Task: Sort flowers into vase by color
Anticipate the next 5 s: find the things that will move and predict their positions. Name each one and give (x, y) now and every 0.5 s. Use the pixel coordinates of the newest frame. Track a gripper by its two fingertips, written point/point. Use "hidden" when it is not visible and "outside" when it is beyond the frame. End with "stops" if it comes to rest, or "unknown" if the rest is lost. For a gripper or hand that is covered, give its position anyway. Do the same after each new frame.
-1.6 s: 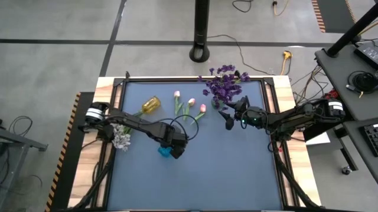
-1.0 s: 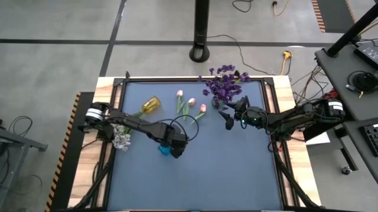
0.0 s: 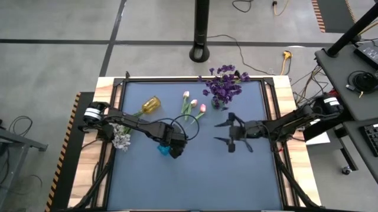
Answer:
pink tulips: (188, 115) (189, 115) (190, 116) (191, 117) (191, 117) (194, 118) (198, 119) (200, 121) stops
robot's left gripper: (166, 139)/(173, 147) (167, 139)/(174, 147) (168, 140)/(174, 149) (169, 142)/(175, 151) (170, 142)/(175, 151) (173, 140)/(178, 149) (172, 137)/(178, 146) (172, 135)/(178, 144) stops
robot's right gripper: (214, 136)/(214, 126) (199, 138)/(198, 128) (189, 134)/(188, 126) (184, 133)/(183, 126) (183, 130)/(183, 126) (183, 130)/(182, 128) (182, 132)/(182, 131) (181, 134)/(180, 133) (181, 136)/(180, 131) (182, 136)/(181, 130) (186, 135)/(185, 128)

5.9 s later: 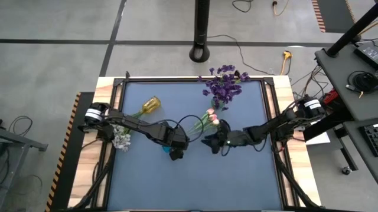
blue glass vase: (172, 145) (172, 145) (172, 145) (173, 145) (175, 148) (179, 150) (184, 150) (188, 151) (191, 152) (192, 152) (196, 148)
pink tulips: (201, 125) (202, 127) (204, 128) (205, 129) (208, 131) (211, 131) (216, 131) (221, 131) (224, 134) (227, 138) (232, 138)
robot's left gripper: (171, 137)/(176, 146) (171, 136)/(175, 145) (172, 137)/(175, 146) (174, 137)/(177, 146) (176, 139)/(179, 149) (180, 141)/(182, 151) (183, 142)/(185, 152) (187, 142)/(189, 153) (193, 146)/(193, 157) (198, 145)/(197, 157) (203, 142)/(203, 154)
robot's right gripper: (201, 141)/(204, 137) (195, 140)/(198, 141) (192, 135)/(195, 139) (190, 135)/(194, 138) (190, 133)/(195, 135) (191, 133)/(194, 134) (193, 133)/(194, 133) (193, 136)/(194, 136) (192, 139)/(193, 138) (194, 141)/(196, 140) (197, 138)/(199, 136)

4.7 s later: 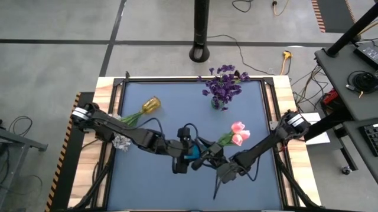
blue glass vase: (193, 151) (199, 146) (205, 140) (210, 135) (208, 129) (204, 120) (196, 117) (187, 125) (184, 133) (186, 134) (188, 136)
pink tulips: (228, 138) (235, 138) (242, 137) (247, 135) (246, 125) (242, 110) (229, 106) (213, 120) (208, 129) stops
robot's left gripper: (200, 144)/(199, 156) (206, 140)/(206, 152) (211, 133)/(211, 146) (211, 128)/(212, 141) (209, 122)/(210, 135) (204, 111)/(206, 123) (196, 109)/(197, 122) (187, 118)/(187, 130) (178, 125)/(178, 137) (181, 127)/(180, 138) (187, 131)/(187, 142)
robot's right gripper: (195, 140)/(197, 138) (197, 139)/(202, 135) (199, 138)/(207, 128) (201, 137)/(212, 124) (206, 132)/(217, 119) (211, 129)/(222, 115) (214, 132)/(224, 118) (216, 141)/(226, 127) (217, 143)/(226, 129) (212, 150)/(220, 137) (195, 152)/(202, 139)

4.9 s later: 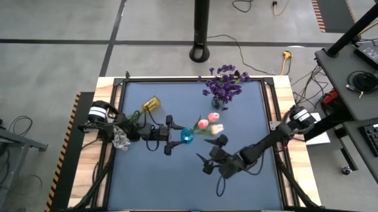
blue glass vase: (188, 135) (188, 136) (188, 136) (187, 137) (187, 137) (188, 134) (190, 131) (192, 127) (187, 127) (183, 124) (182, 116)
pink tulips: (206, 127) (207, 132) (207, 132) (208, 133) (209, 132) (208, 130) (205, 127) (203, 124) (196, 126) (190, 122) (187, 112)
robot's left gripper: (187, 130)/(186, 141) (187, 131)/(186, 142) (187, 131)/(186, 142) (187, 131)/(186, 142) (187, 131)/(186, 142) (187, 129)/(187, 142) (185, 128)/(186, 141) (180, 124)/(181, 137) (173, 119)/(174, 133) (165, 112)/(165, 127) (157, 105)/(159, 119)
robot's right gripper: (198, 154)/(205, 141) (193, 144)/(198, 131) (186, 140)/(191, 128) (184, 137)/(187, 129) (183, 136)/(185, 131) (183, 135)/(185, 131) (185, 132)/(187, 128) (186, 124)/(189, 120) (181, 124)/(183, 120) (177, 120)/(180, 117) (175, 112)/(178, 109)

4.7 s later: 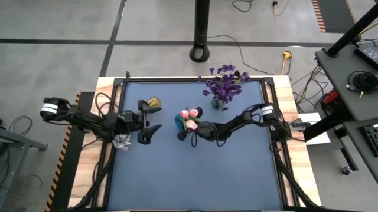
blue glass vase: (182, 121) (182, 112) stops
pink tulips: (188, 119) (187, 107) (189, 102) (190, 102) (191, 102) (184, 102) stops
robot's left gripper: (161, 110)/(161, 125) (156, 104)/(158, 119) (157, 104)/(159, 119) (157, 105)/(159, 120) (157, 104)/(160, 119) (158, 104)/(160, 119) (158, 104)/(160, 119) (158, 106)/(161, 120) (163, 117)/(163, 132) (159, 119)/(165, 132) (142, 123)/(149, 135)
robot's right gripper: (176, 117)/(178, 114) (176, 108)/(179, 105) (178, 103)/(181, 100) (177, 104)/(183, 100) (176, 108)/(184, 101) (176, 110)/(184, 102) (177, 110)/(185, 102) (181, 112)/(189, 104) (185, 124)/(192, 114) (193, 139)/(199, 128) (199, 147)/(203, 134)

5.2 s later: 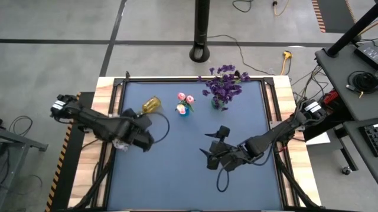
yellow glass vase: (151, 105) (151, 105) (151, 105) (151, 105) (150, 105) (150, 105) (150, 103) (149, 96) (148, 88) (149, 83) (150, 79)
white flower bunch: (123, 128) (123, 128) (123, 128) (123, 128) (123, 127) (123, 128) (122, 126) (121, 120) (120, 113) (120, 109) (120, 106)
robot's left gripper: (140, 119)/(148, 130) (141, 110)/(148, 120) (139, 107)/(146, 116) (138, 107)/(144, 115) (141, 107)/(147, 115) (142, 109)/(145, 114) (141, 108)/(144, 112) (141, 100)/(143, 103) (139, 89)/(142, 93) (139, 82)/(142, 86) (141, 78)/(144, 82)

